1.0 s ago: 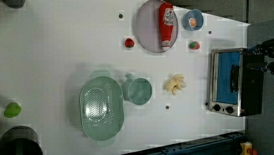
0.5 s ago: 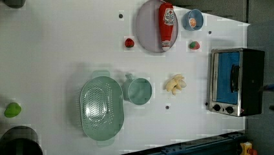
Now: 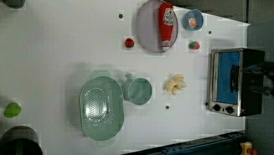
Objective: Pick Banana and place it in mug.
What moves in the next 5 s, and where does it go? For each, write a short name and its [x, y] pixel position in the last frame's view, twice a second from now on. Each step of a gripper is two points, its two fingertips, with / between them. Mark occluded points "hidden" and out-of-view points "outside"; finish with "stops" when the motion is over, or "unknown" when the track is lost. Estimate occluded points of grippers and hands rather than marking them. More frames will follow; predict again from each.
peeled toy banana: [176, 84] [176, 84] [176, 84] [175, 82] [187, 80] [213, 77] [226, 78] [196, 87] [166, 96] [143, 98] [137, 90]
black robot gripper: [241, 70]/[250, 88] [197, 78]/[207, 91] [173, 81]/[183, 90] [168, 81]/[176, 87] [180, 80]/[186, 84] [205, 77]/[212, 82] [217, 77]/[224, 82] [188, 86]/[195, 90] [158, 94]/[167, 98] [139, 95]/[149, 102] [145, 86]/[159, 100]

